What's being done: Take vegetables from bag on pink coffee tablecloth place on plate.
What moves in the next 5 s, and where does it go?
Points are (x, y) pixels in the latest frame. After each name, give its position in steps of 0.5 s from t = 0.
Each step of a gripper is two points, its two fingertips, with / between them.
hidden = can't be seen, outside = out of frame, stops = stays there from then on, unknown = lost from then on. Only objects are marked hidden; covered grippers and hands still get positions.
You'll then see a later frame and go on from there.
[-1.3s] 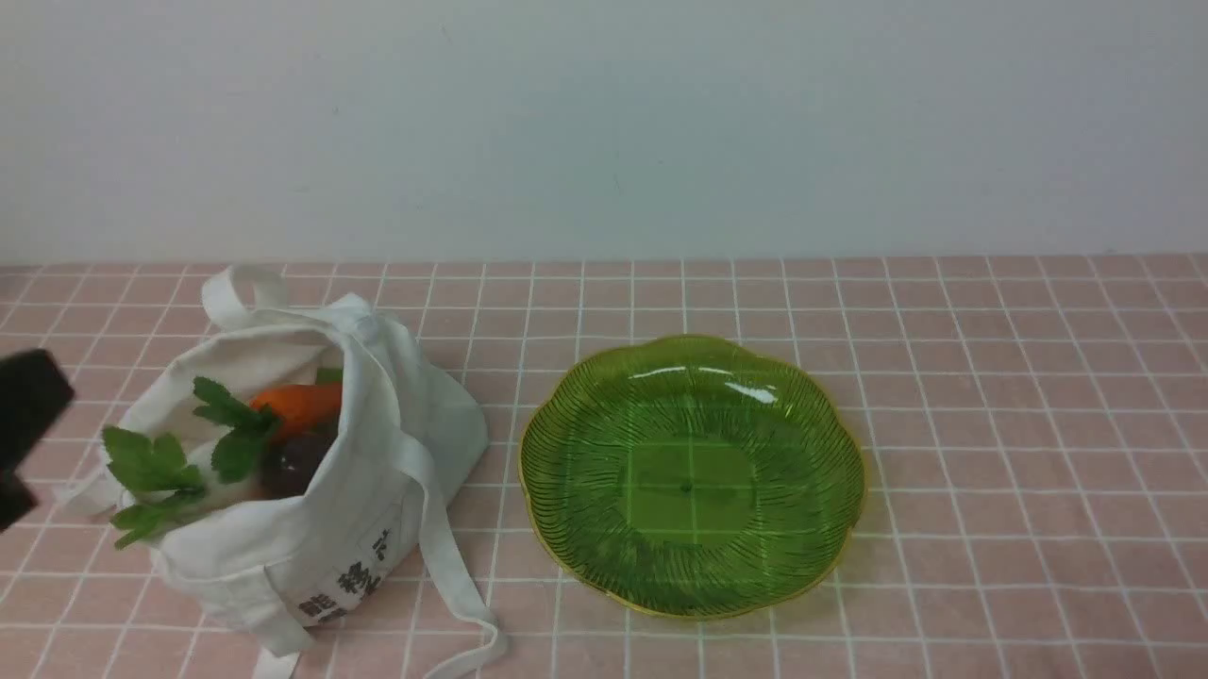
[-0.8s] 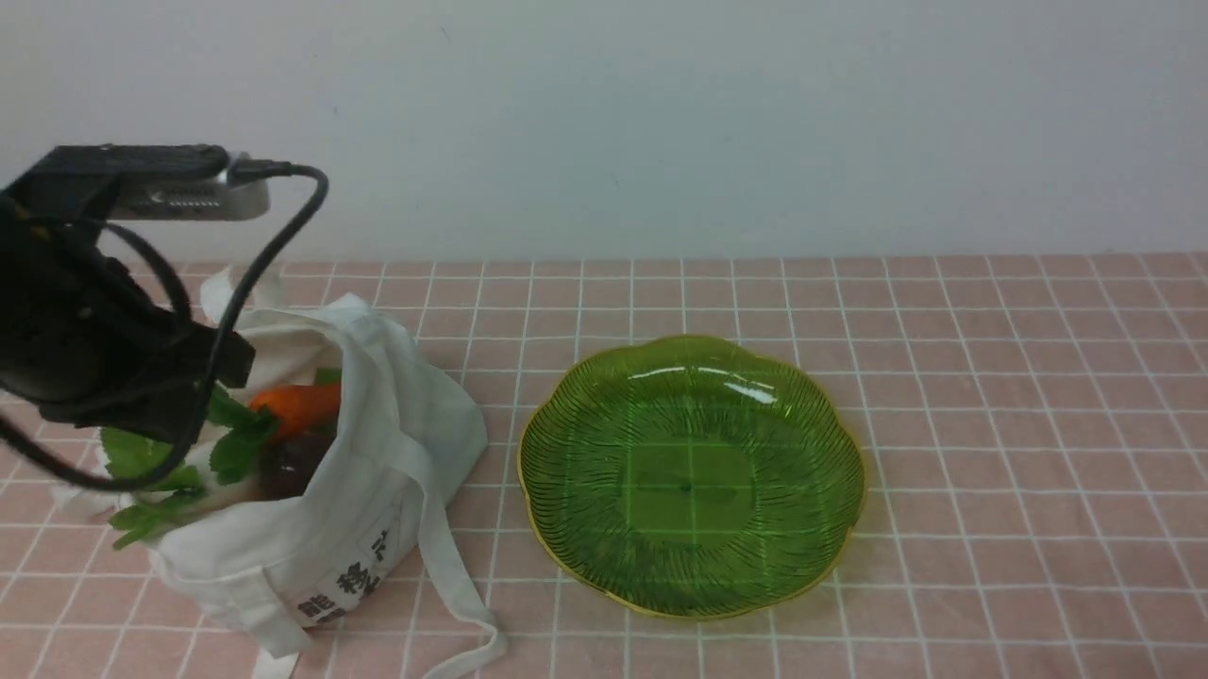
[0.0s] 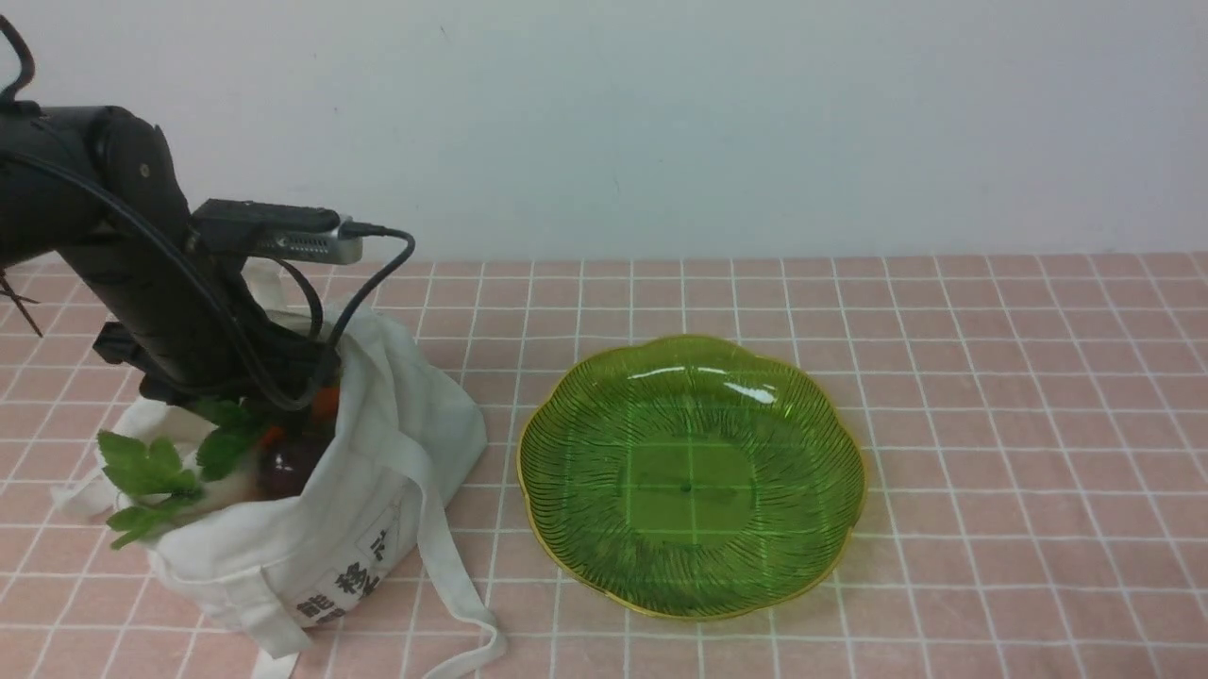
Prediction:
orange carrot with green leaves: (294, 411) (223, 347) (462, 353) (554, 410) (646, 468) (664, 479) stops
robot's left gripper: (240, 415)/(302, 422) (168, 357)/(221, 364) (373, 385)/(427, 400) (593, 453)/(643, 472) (594, 353)/(639, 374) (395, 220)/(395, 220) (70, 350)/(70, 350) (50, 558)/(50, 558) outside stops

